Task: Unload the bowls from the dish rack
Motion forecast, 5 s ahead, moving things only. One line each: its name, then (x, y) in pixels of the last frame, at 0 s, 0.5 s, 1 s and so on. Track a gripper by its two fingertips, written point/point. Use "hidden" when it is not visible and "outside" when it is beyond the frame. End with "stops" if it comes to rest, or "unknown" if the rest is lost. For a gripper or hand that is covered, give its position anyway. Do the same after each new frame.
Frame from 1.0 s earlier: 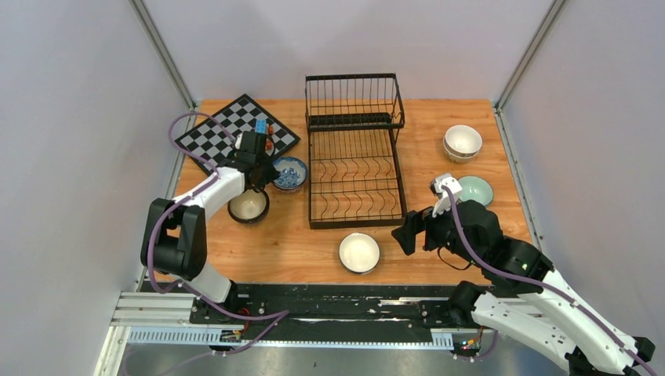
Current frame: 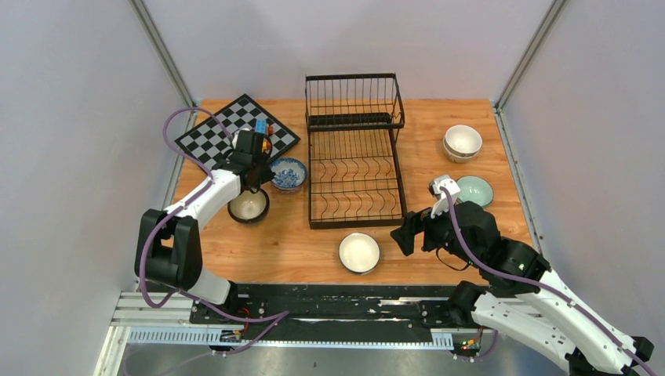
robot's left gripper: (266, 178)/(269, 176) (267, 177)/(269, 176) (269, 178)/(270, 177) (270, 180)/(271, 179) (270, 180)/(272, 180) (267, 180)/(273, 177) (268, 174)/(279, 168) (282, 156)/(293, 150) (293, 159)/(300, 155) (301, 159)/(305, 156) (301, 160)/(305, 157)

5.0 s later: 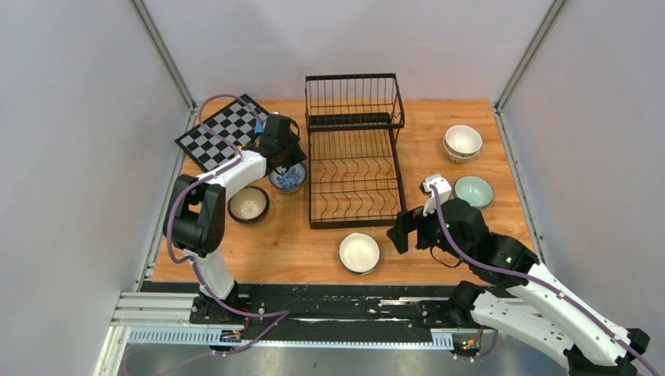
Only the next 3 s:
robot's left gripper: (300, 159)/(306, 156) (275, 163)/(294, 156) (238, 194)/(268, 188) (240, 205)/(270, 199) (242, 206)/(272, 200) (245, 200)/(278, 201) (241, 189)/(274, 183)
robot's right gripper: (388, 231)/(415, 219) (392, 228)/(420, 216) (397, 214)/(428, 204) (422, 184)/(454, 191) (399, 217)/(425, 216) (393, 219)/(420, 212) (408, 187)/(440, 180)

